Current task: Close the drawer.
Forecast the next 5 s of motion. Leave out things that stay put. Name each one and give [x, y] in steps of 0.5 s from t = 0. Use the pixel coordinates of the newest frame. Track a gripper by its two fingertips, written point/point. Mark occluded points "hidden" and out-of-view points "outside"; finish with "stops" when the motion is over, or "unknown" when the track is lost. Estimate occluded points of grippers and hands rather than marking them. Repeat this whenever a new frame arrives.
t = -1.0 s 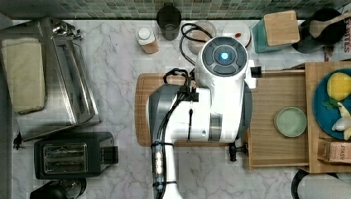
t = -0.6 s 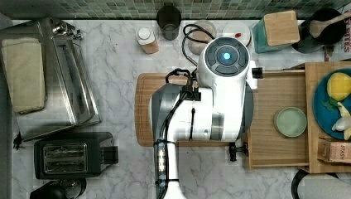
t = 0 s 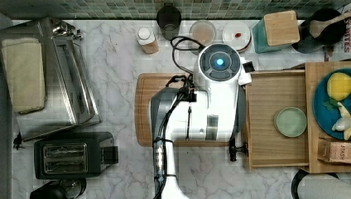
wooden drawer with black handle: [279, 119] [279, 119] [279, 119] [279, 119] [279, 119] [279, 119] [282, 118] [284, 118] [290, 118] [311, 118] [332, 117]
small green bowl: [291, 121] [291, 121] [291, 121] [291, 121] [291, 121] [291, 121] [293, 121] [296, 121] [302, 121] hidden hidden
gripper: [209, 93]/[204, 90] [192, 105]/[188, 105] [181, 113]/[176, 114] [183, 114]/[179, 115] [191, 116]/[187, 116] [204, 114]/[200, 115] [220, 114]/[216, 115] [234, 116]/[229, 117] [240, 114]/[236, 115] [261, 113]/[257, 115] [288, 113]/[284, 114]

